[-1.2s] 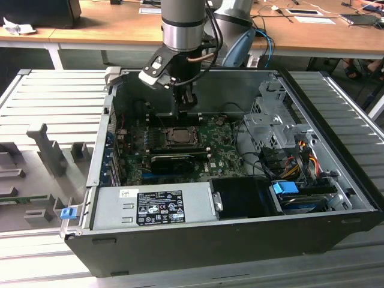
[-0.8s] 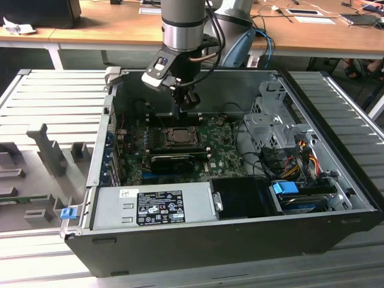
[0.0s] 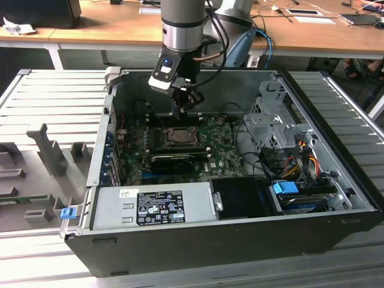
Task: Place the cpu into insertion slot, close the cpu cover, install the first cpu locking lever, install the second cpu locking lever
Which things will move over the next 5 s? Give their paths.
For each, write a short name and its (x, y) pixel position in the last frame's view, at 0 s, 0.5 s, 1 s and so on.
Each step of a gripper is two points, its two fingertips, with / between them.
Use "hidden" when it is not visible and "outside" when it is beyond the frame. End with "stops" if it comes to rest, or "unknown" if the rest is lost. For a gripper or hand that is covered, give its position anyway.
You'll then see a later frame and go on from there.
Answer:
gripper: (182, 119)/(182, 119) (182, 119)/(182, 119) (182, 119)/(182, 118) (185, 118)/(185, 118) (185, 118)/(185, 118) (184, 119)/(184, 118) (184, 119)/(184, 119) (183, 119)/(183, 119) (183, 119)/(183, 119) (175, 119)/(175, 119) (161, 119)/(161, 119)

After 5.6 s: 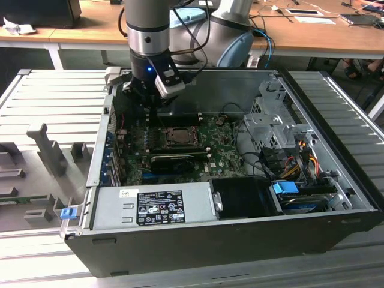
metal CPU locking lever: (160, 120) (160, 120) (160, 120) (160, 120) (160, 120) (161, 120) (163, 119) (167, 119) (175, 121) (178, 122) (178, 122)
gripper: (154, 120)/(154, 120) (151, 120)/(151, 120) (151, 118)/(151, 118) (150, 117)/(150, 117) (150, 115)/(150, 115) (152, 114)/(151, 114) (157, 114)/(157, 114) (163, 114)/(162, 114) (166, 114)/(166, 114) (171, 114)/(170, 114) (174, 117)/(173, 117)

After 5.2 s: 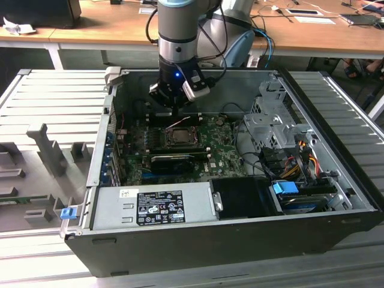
gripper: (175, 118)/(174, 118) (178, 119)/(177, 119) (179, 120)/(179, 120) (181, 121)/(180, 121) (182, 122)/(182, 122) (185, 123)/(185, 123) stops

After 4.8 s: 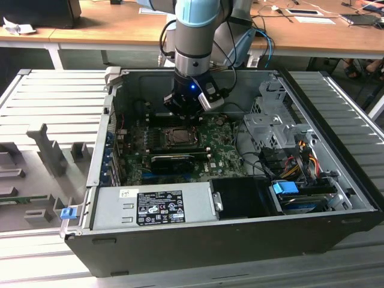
gripper: (187, 126)/(186, 126) (187, 125)/(187, 125) (187, 126)/(187, 126) (187, 126)/(187, 126) (187, 125)/(187, 125) (187, 121)/(187, 121) (187, 122)/(187, 122) (188, 123)/(187, 123) (188, 122)/(188, 122) (189, 113)/(189, 113) (190, 117)/(189, 117)

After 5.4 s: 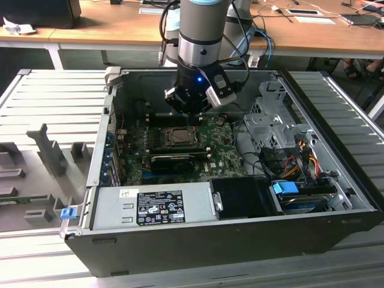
gripper: (191, 123)/(190, 123) (190, 125)/(190, 125) (190, 128)/(190, 128) (190, 130)/(189, 130) (188, 132)/(188, 132) (185, 137)/(185, 137) (174, 139)/(174, 139) (172, 143)/(172, 143) (170, 146)/(170, 146) stops

